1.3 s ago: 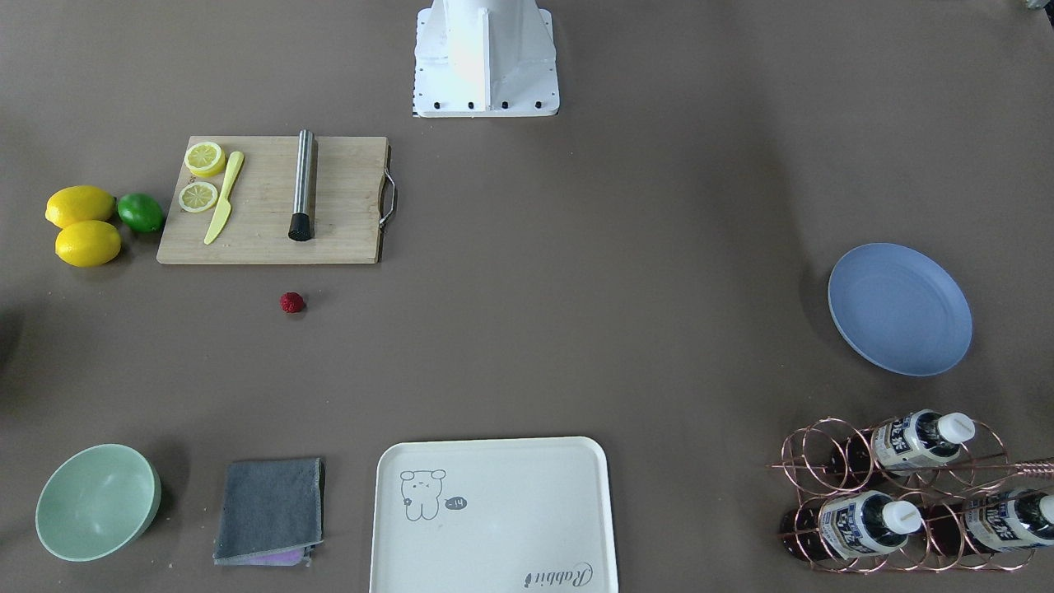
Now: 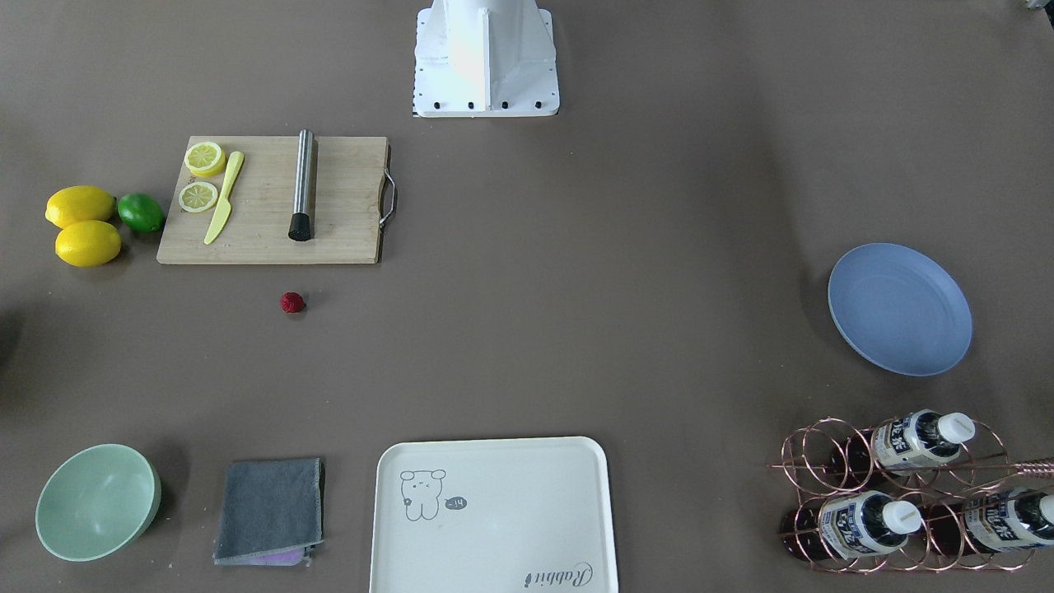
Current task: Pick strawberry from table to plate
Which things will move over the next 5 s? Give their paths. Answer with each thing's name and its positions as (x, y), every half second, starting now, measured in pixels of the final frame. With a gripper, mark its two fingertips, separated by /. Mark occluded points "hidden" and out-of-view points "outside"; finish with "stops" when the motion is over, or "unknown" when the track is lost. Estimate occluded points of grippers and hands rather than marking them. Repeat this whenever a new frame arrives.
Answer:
blue plate: (899, 310) (899, 310) (899, 310) (899, 310) (899, 310) (899, 310) (899, 310) (899, 310) (892, 306) (882, 301) (868, 295)
robot's left gripper: outside outside outside outside outside (1049, 326)/(991, 315) (1018, 328)/(967, 318) (988, 321)/(959, 314) (974, 317)/(952, 311) (961, 315)/(952, 312) (942, 304)/(940, 303)
robot's right gripper: outside outside outside outside outside outside (30, 277)/outside stops

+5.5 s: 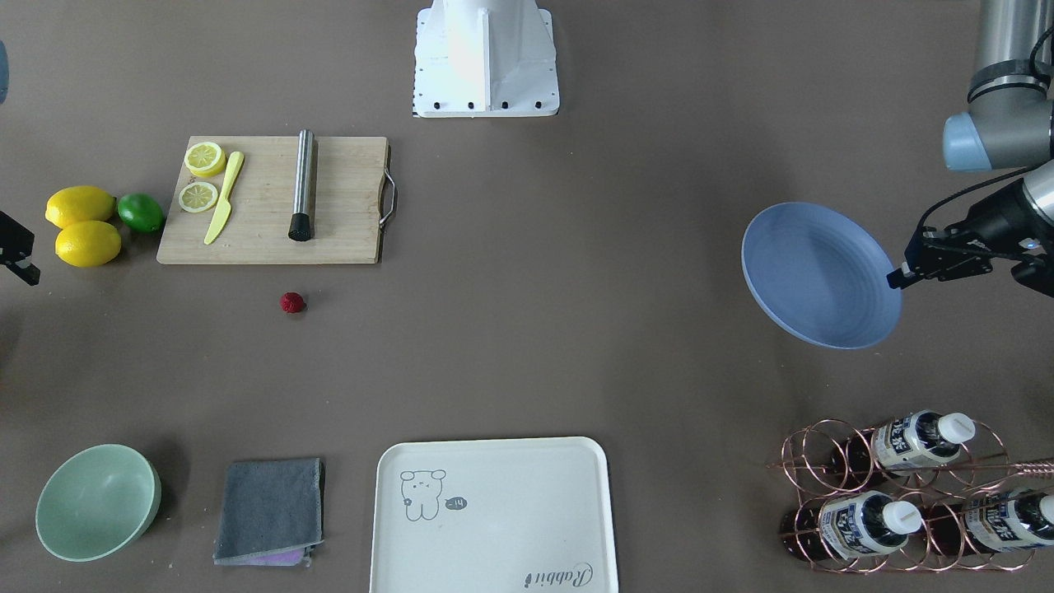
blue plate: (822, 275) (664, 293) (546, 300) (507, 294) (501, 291) stops
red strawberry: (293, 303) (293, 303) (293, 303) (293, 303) (293, 303) (293, 303) (293, 303) (293, 303) (293, 303) (295, 303) (316, 302)
robot's left gripper: (896, 284)/(895, 284) (743, 294)/(742, 294) (613, 293)/(612, 293) (580, 282)/(578, 282) (575, 277)/(572, 277) (679, 283)/(628, 275) (885, 283)/(828, 268) outside/(995, 250) outside/(1018, 245) stops
robot's right gripper: (31, 280)/outside (38, 282)/outside (57, 289)/outside (78, 293)/(1, 311) (87, 293)/(11, 310) (157, 299)/(84, 310) (280, 291)/(215, 295) (310, 294)/(251, 297) (317, 301)/(263, 304) (315, 304)/(277, 306) (325, 304)/(304, 306)

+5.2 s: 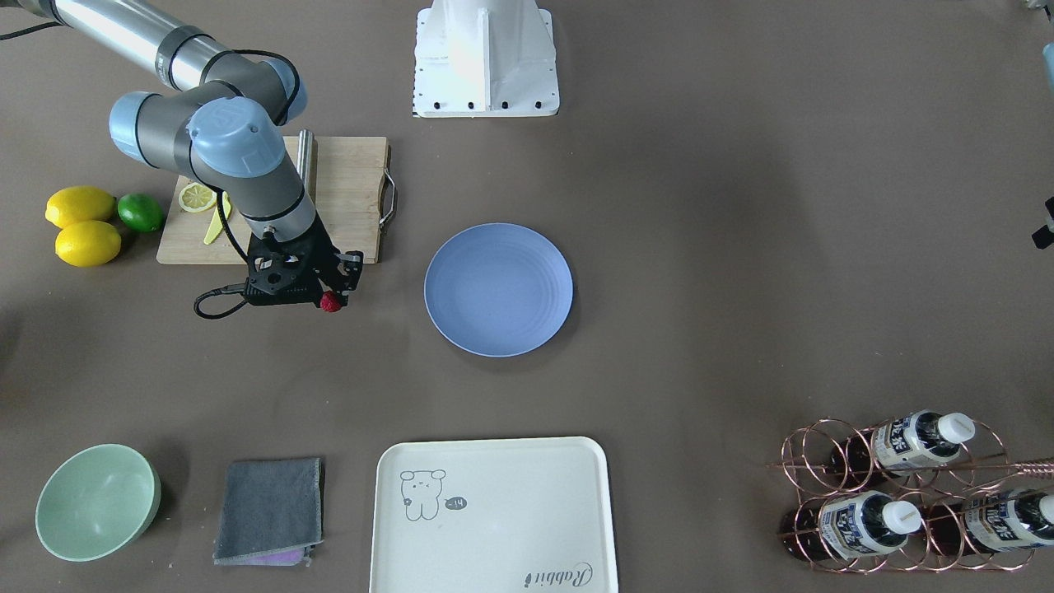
red strawberry: (329, 301) (380, 292) (451, 283) (473, 283) (486, 284) (497, 285) stops
robot's left gripper: outside/(1039, 246) outside outside outside outside outside outside outside outside outside outside
robot's right gripper: (344, 304)/(322, 306) (393, 296)/(372, 297) (466, 286)/(445, 286) (497, 282)/(477, 281) (511, 284)/(491, 283) (509, 289)/(490, 288) (513, 291)/(483, 290) (474, 326)/(410, 330) (248, 368)/(173, 382) outside outside

